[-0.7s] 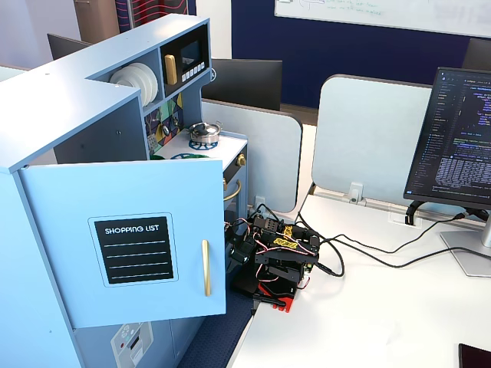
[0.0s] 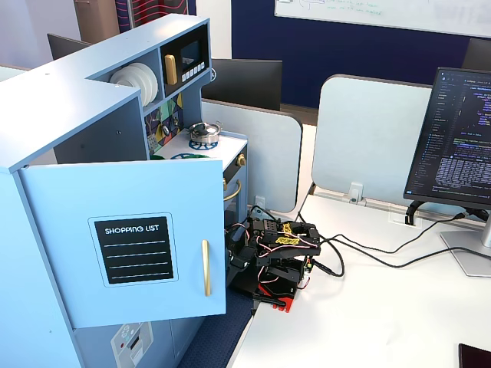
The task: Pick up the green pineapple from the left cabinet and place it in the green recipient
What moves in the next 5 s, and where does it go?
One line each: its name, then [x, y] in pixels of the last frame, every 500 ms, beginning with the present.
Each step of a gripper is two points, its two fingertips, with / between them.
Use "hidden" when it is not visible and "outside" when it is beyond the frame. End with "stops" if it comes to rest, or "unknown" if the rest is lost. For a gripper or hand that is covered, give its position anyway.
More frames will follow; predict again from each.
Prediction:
black robot gripper: [216, 293]/[219, 291] [201, 272]/[204, 269] [185, 254]/[187, 248] [167, 245]/[172, 234] [153, 242]/[159, 227] [143, 241]/[150, 226] [135, 241]/[142, 227] [128, 241]/[134, 228] [123, 242]/[129, 231] [128, 237]/[133, 228] [160, 210]/[164, 201]

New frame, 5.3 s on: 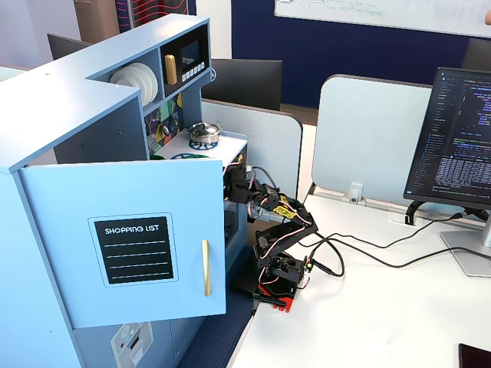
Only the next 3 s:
green toy pineapple: hidden [189, 156] [172, 148] [160, 146] hidden hidden hidden
black robot gripper: [183, 187]/[187, 179] [182, 164]/[187, 157] [163, 156]/[170, 148] [152, 155]/[157, 147] [148, 156]/[151, 145] [151, 157]/[160, 148] [183, 207]/[188, 202]

